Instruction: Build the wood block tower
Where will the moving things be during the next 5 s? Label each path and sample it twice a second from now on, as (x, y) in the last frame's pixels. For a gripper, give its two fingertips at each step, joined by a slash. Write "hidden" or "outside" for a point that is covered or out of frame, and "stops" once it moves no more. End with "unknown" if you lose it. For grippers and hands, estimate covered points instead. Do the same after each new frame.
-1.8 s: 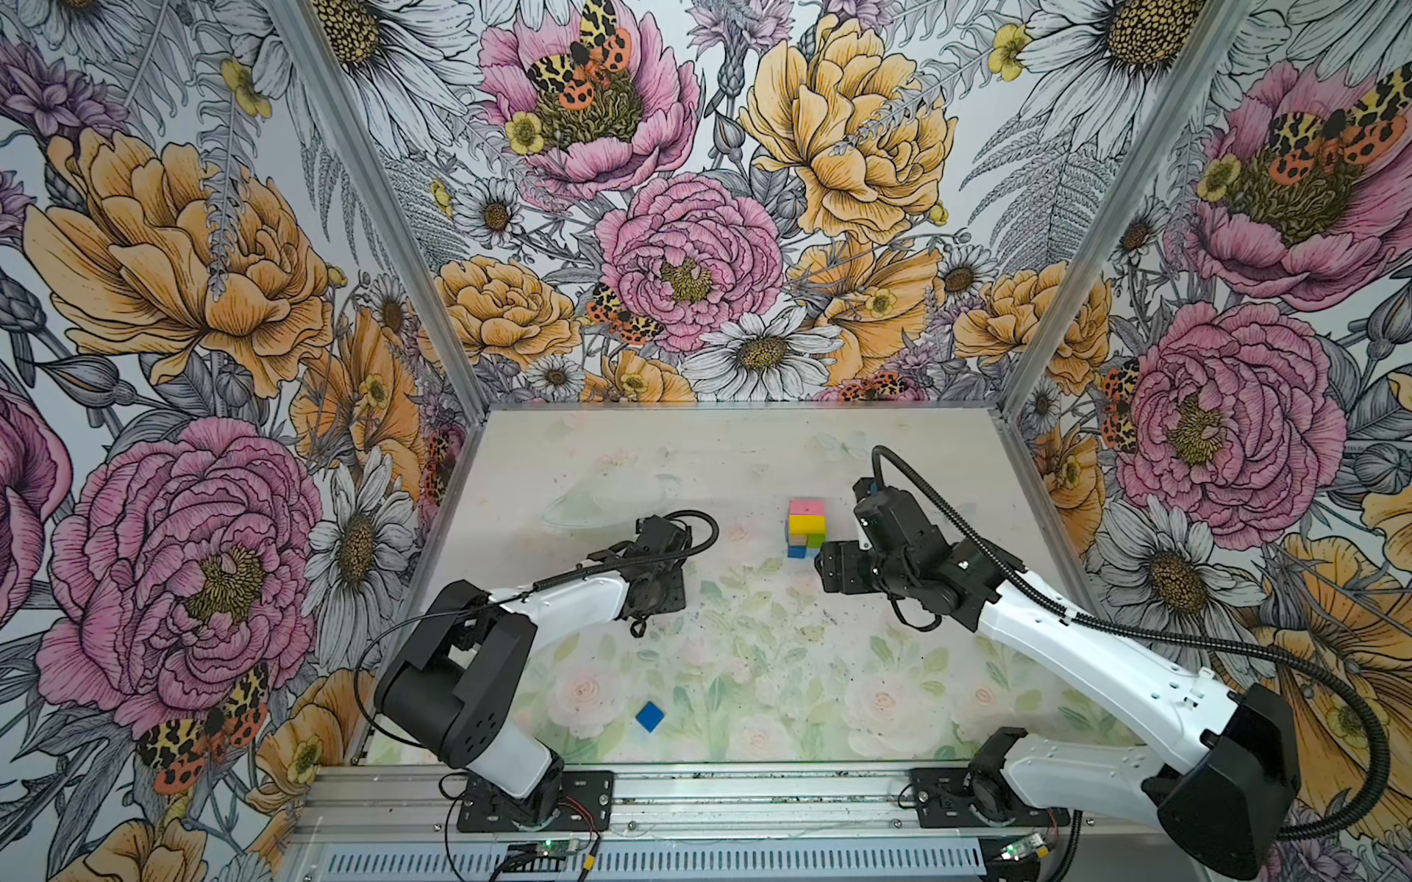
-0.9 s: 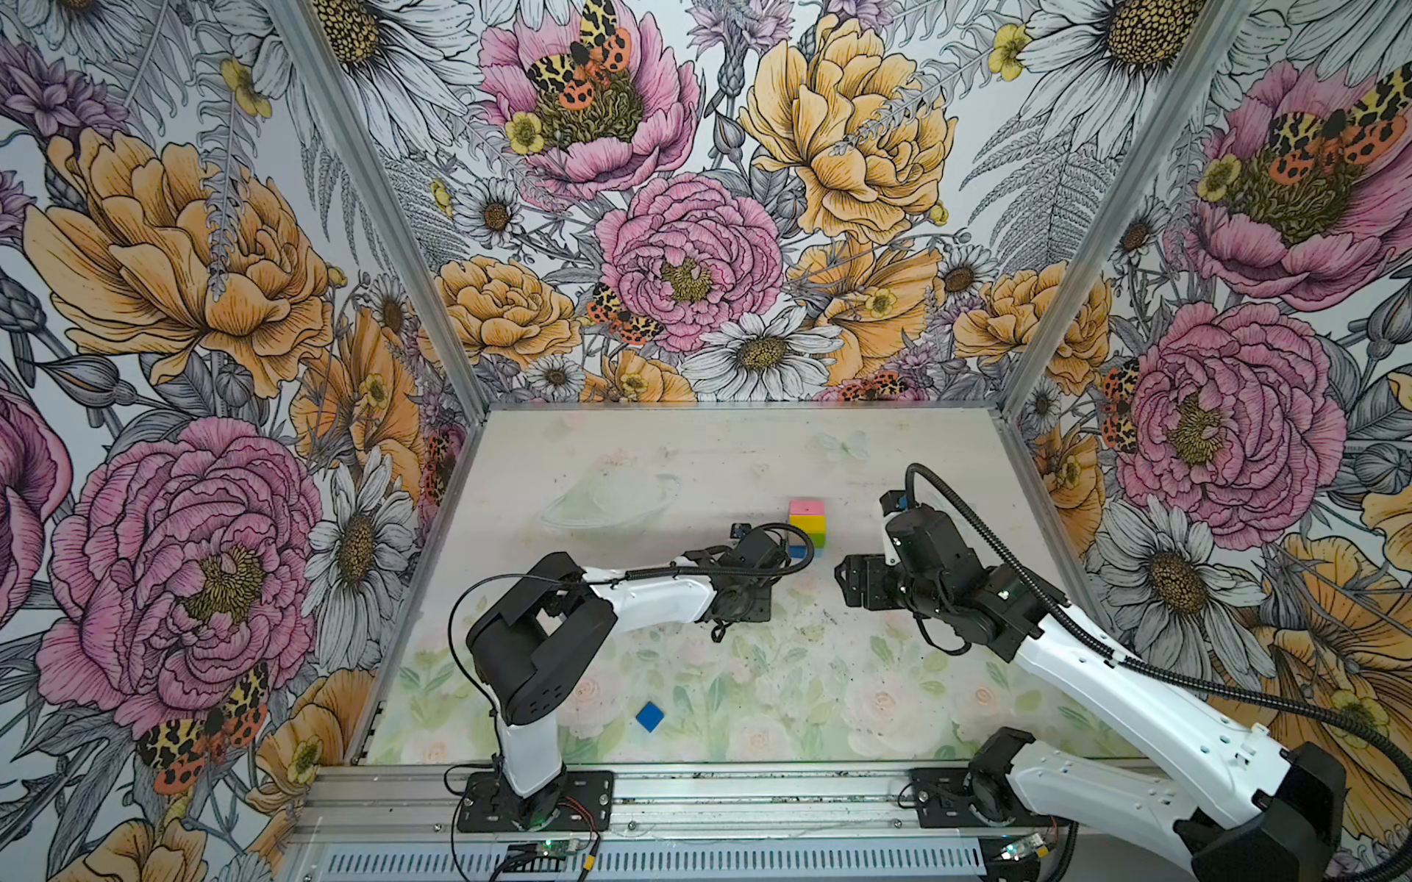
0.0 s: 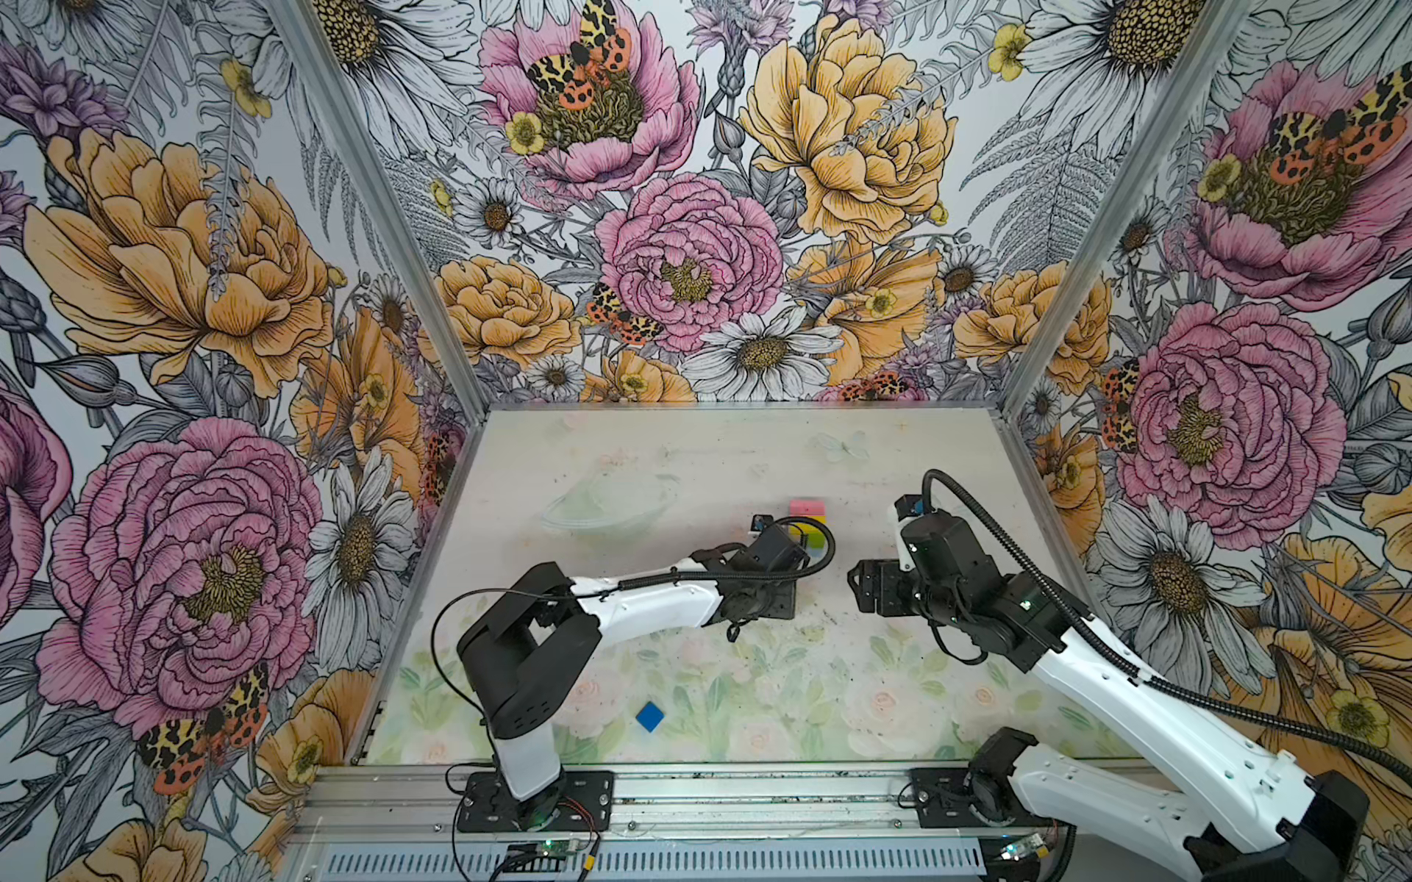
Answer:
robot's left gripper: (758, 594)/(792, 597) (704, 578)/(760, 583) (633, 583)/(693, 586) (609, 603)/(668, 604) stops
robot's right gripper: (850, 577)/(900, 575) (845, 577)/(896, 577) (819, 591)/(859, 591) (769, 585)/(807, 589) (752, 590)/(788, 595) (754, 597)/(783, 601) (755, 602)/(783, 606) (754, 603)/(777, 606) (756, 606)/(775, 607) (759, 605)/(777, 605) (769, 597)/(787, 597)

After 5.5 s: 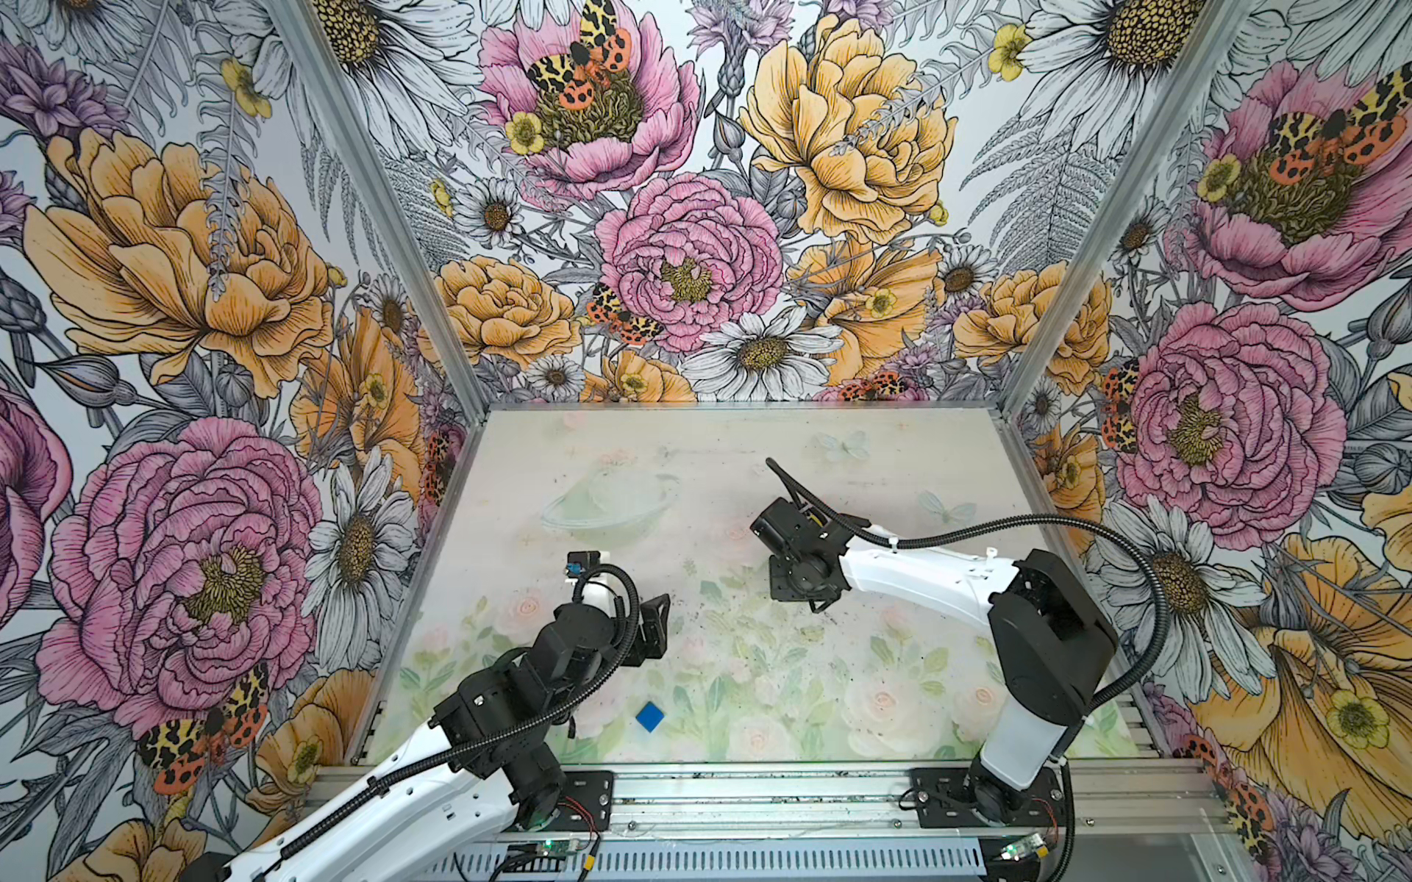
robot's left gripper: (609, 600)/(668, 600) (614, 594)/(674, 593) (619, 590)/(678, 589) (620, 587)/(680, 585) (618, 586)/(678, 583) (619, 584)/(679, 580) stops
robot's right gripper: (786, 585)/(804, 585) (811, 558)/(830, 558) (816, 516)/(834, 515) (814, 501)/(832, 498) (808, 511)/(825, 507) stops

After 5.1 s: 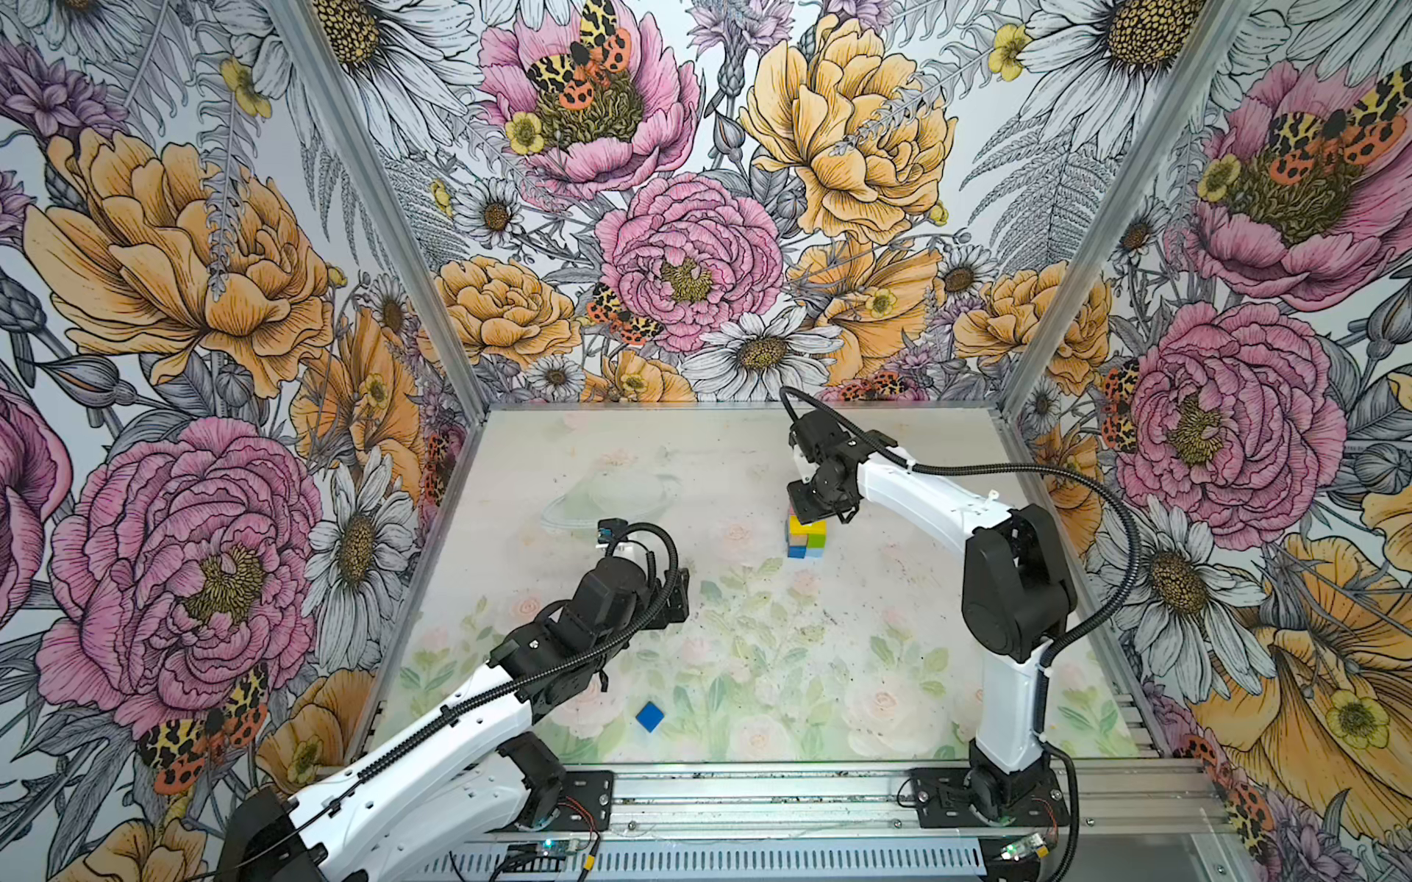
robot's left gripper: (629, 578)/(686, 574) (630, 578)/(687, 574) (629, 575)/(686, 571) (629, 575)/(686, 571) (631, 575)/(688, 570) (630, 574)/(687, 570) (627, 572)/(683, 567) (629, 629)/(684, 624) (630, 690)/(683, 683) (635, 714)/(689, 709) (628, 718)/(680, 713)
robot's right gripper: (799, 512)/(820, 506) (802, 505)/(827, 499) (797, 509)/(825, 502) (798, 511)/(827, 504) (802, 514)/(831, 507) (802, 513)/(832, 506) (817, 505)/(848, 501) (825, 555)/(864, 548) (822, 582)/(865, 572) stops

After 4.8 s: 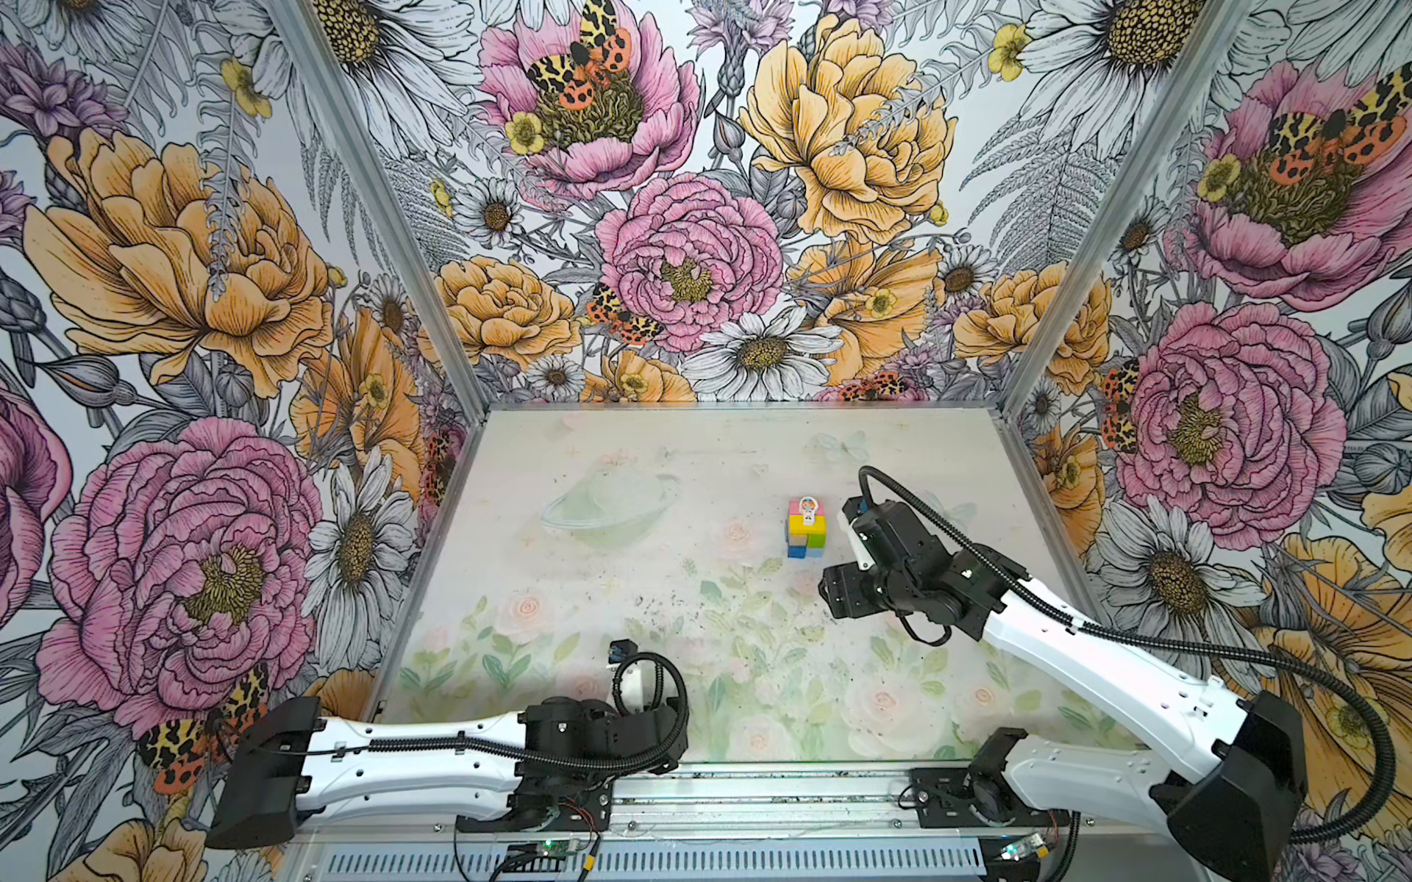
robot's left gripper: (632, 717)/(686, 711) (626, 725)/(669, 719) (625, 718)/(661, 713) (643, 717)/(668, 715) (651, 707)/(674, 706) (655, 714)/(680, 714) (660, 715)/(678, 716) (687, 676)/(706, 677) (740, 640)/(758, 643) (763, 612)/(780, 615) (766, 579)/(783, 583)
robot's right gripper: (821, 589)/(864, 579) (818, 589)/(862, 578) (823, 594)/(866, 583) (829, 593)/(873, 584) (831, 596)/(874, 587) (831, 595)/(875, 586) (831, 595)/(874, 586) (834, 596)/(878, 587) (853, 591)/(898, 587) (866, 593)/(913, 592) (870, 593)/(917, 593)

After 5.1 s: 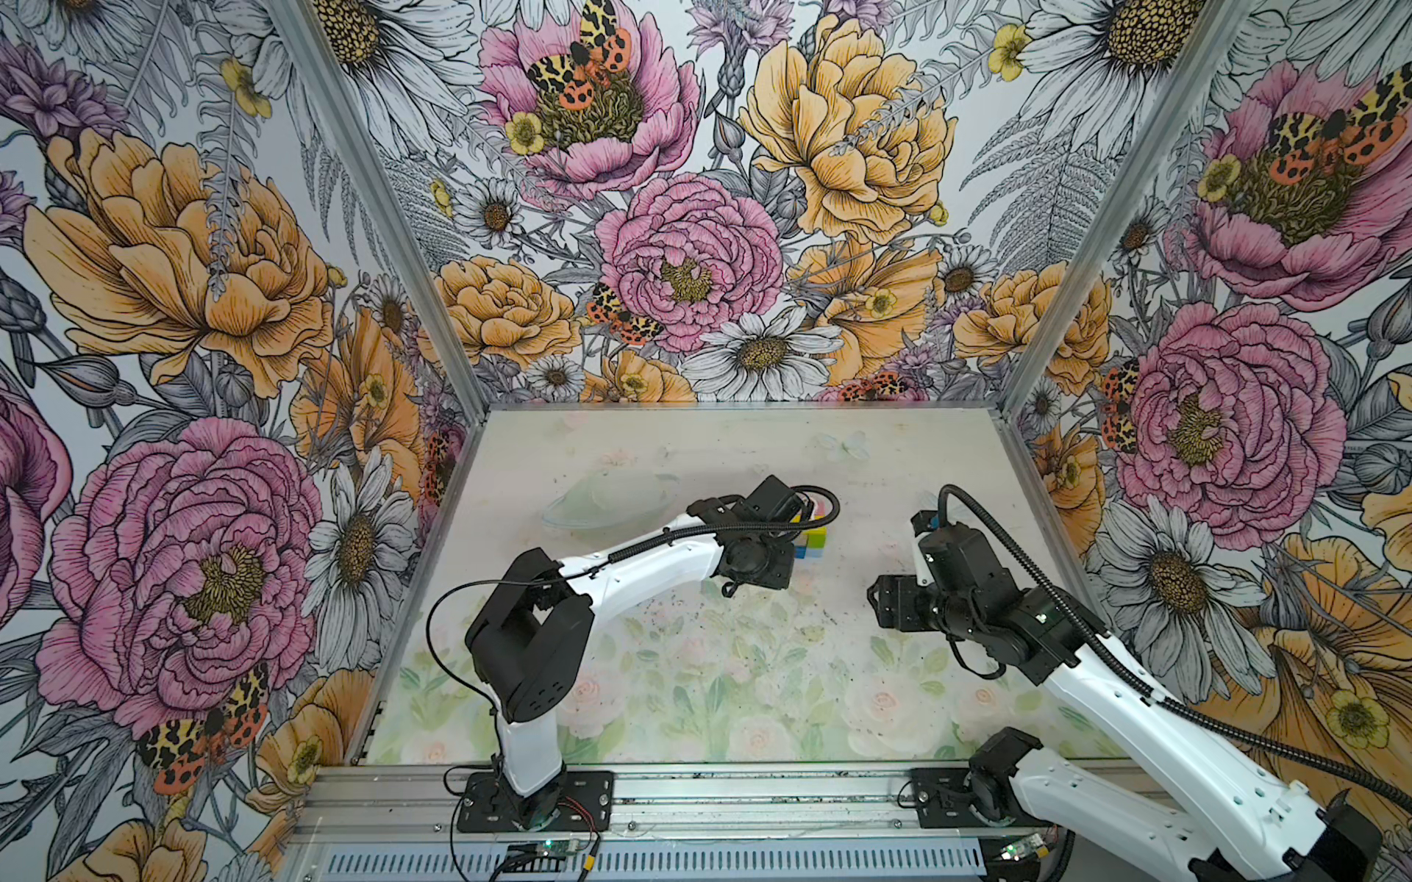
robot's left gripper: (767, 571)/(784, 574) (775, 527)/(792, 529) (786, 516)/(803, 519) (795, 505)/(812, 507) (800, 503)/(817, 505) stops

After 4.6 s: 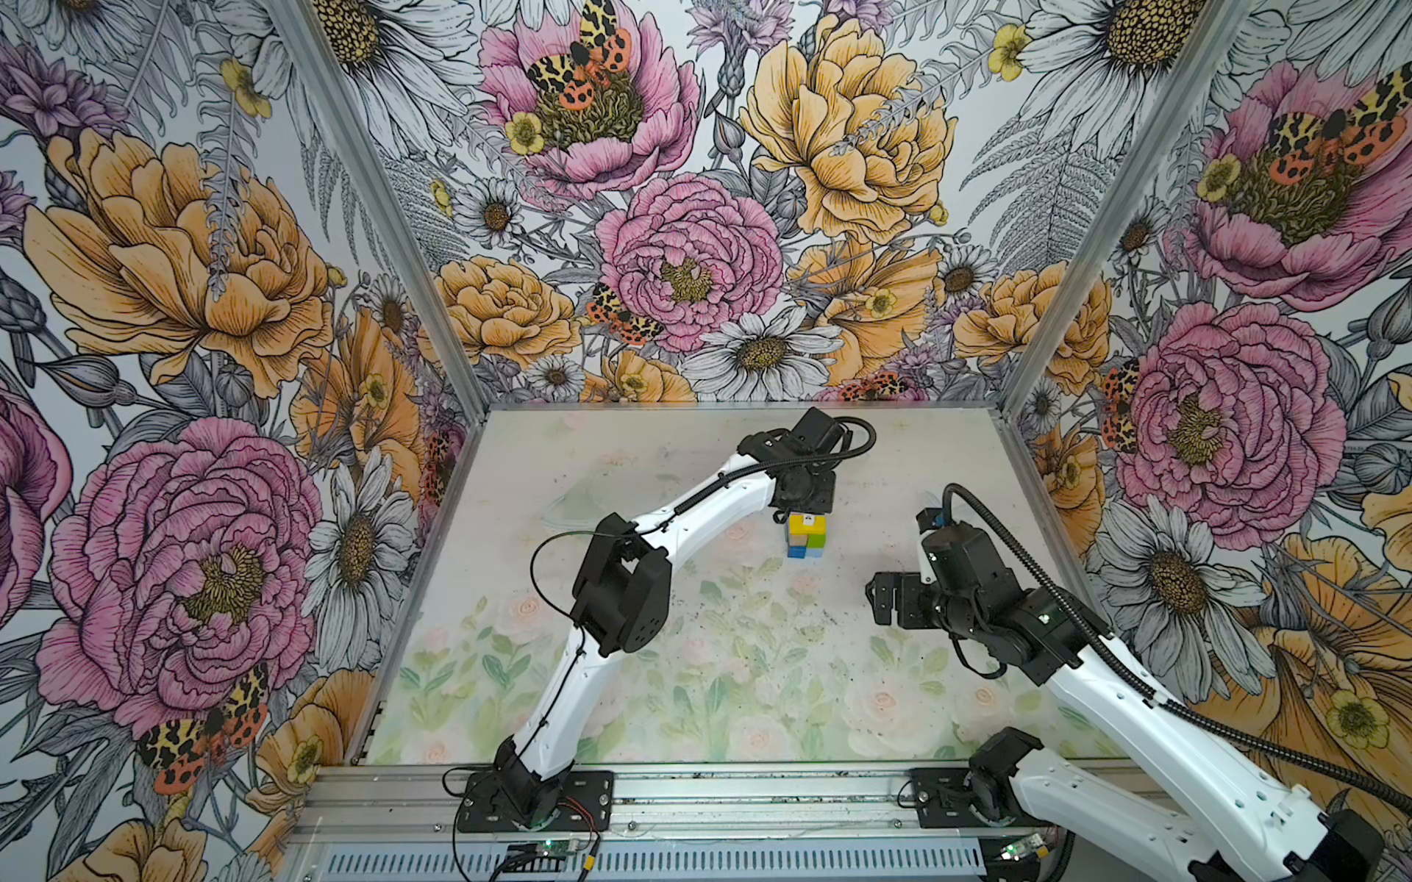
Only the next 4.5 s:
robot's left gripper: (806, 499)/(822, 500) (804, 497)/(821, 499) (803, 498)/(820, 500) (805, 497)/(821, 498) (804, 496)/(822, 498) (804, 494)/(824, 496) (803, 494)/(825, 496) (796, 485)/(820, 487) (689, 513)/(739, 519) (636, 586)/(694, 594)
robot's right gripper: (868, 589)/(929, 589) (869, 589)/(929, 589) (869, 589)/(929, 589) (868, 589)/(929, 589) (869, 589)/(930, 589) (869, 589)/(930, 589) (869, 588)/(929, 587) (868, 589)/(928, 588) (835, 540)/(882, 537) (797, 504)/(838, 501)

